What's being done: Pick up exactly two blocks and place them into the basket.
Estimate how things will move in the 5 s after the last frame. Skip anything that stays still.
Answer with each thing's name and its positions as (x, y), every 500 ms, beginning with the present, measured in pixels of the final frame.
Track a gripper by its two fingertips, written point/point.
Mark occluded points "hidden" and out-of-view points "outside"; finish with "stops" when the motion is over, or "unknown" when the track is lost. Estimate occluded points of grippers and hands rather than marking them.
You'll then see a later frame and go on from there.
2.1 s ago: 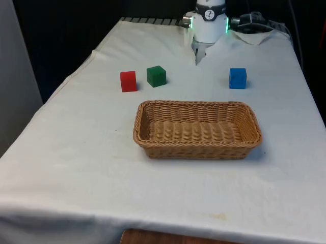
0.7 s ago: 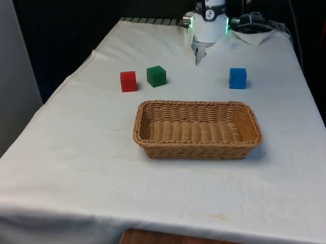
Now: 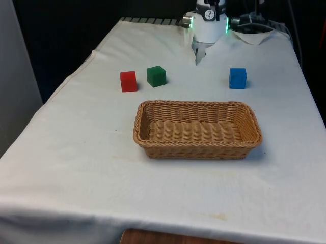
black two-finger gripper: (218, 20)/(257, 16) (220, 27)/(257, 23) (213, 30)/(249, 27) (213, 35)/(247, 32) (224, 46)/(256, 43) (225, 52)/(258, 50) (224, 59)/(254, 57) (223, 63)/(253, 62) (221, 70)/(250, 70) (220, 74)/(249, 75) (220, 78)/(248, 79)

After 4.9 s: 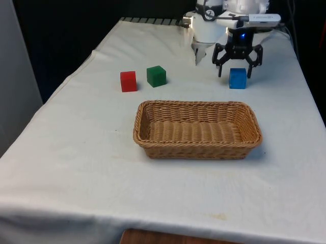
blue block: (237, 78) (236, 78) (238, 74) (246, 63) (251, 56) (252, 52) (247, 59) (243, 71) (241, 90) (231, 110) (222, 123)
black two-finger gripper: (220, 77)/(249, 78) (224, 80)/(245, 81) (229, 77)/(247, 77) (237, 66)/(256, 65) (241, 60)/(262, 59) (241, 56)/(263, 55) (236, 63)/(258, 63) (231, 74)/(254, 76) (228, 93)/(252, 95) (219, 112)/(243, 114) (208, 123)/(236, 126)

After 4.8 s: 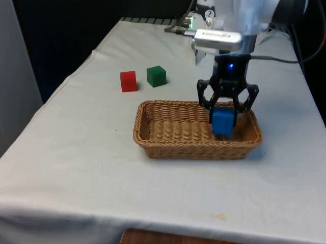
blue block: (223, 121) (222, 126) (222, 129) stops
black two-finger gripper: (210, 123)/(234, 126) (205, 123)/(238, 126) (203, 116)/(242, 119) (205, 100)/(245, 101) (202, 89)/(240, 88) (196, 80)/(233, 78) (192, 79)/(228, 77) (191, 80)/(226, 77) (185, 79)/(219, 76) (177, 75)/(209, 73) (168, 73)/(199, 71)

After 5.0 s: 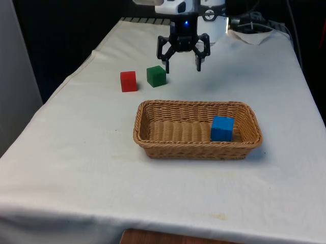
green block: (156, 76) (156, 76) (156, 76) (156, 76) (156, 76) (156, 76) (156, 76) (158, 76) (163, 76) (167, 74) (170, 70)
black two-finger gripper: (168, 73)/(199, 71) (161, 74)/(191, 71) (155, 76)/(183, 73) (151, 78)/(178, 75) (147, 78)/(174, 74) (145, 76)/(168, 73) (148, 77)/(165, 74) (150, 78)/(166, 75) (155, 76)/(172, 74) (158, 75)/(176, 72) (161, 71)/(179, 68)

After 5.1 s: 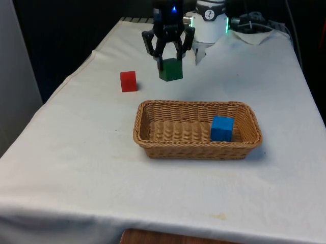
green block: (171, 70) (172, 65) (178, 76) (183, 92) (184, 115) (186, 123) (186, 124) (185, 127) (184, 131) stops
black two-finger gripper: (161, 70)/(180, 67) (161, 65)/(182, 61) (166, 77)/(187, 72) (171, 93)/(194, 87) (172, 116)/(195, 111) (174, 124)/(197, 119) (174, 124)/(197, 120) (170, 123)/(198, 119) (166, 119)/(203, 112) (174, 106)/(211, 99) (182, 84)/(220, 76)

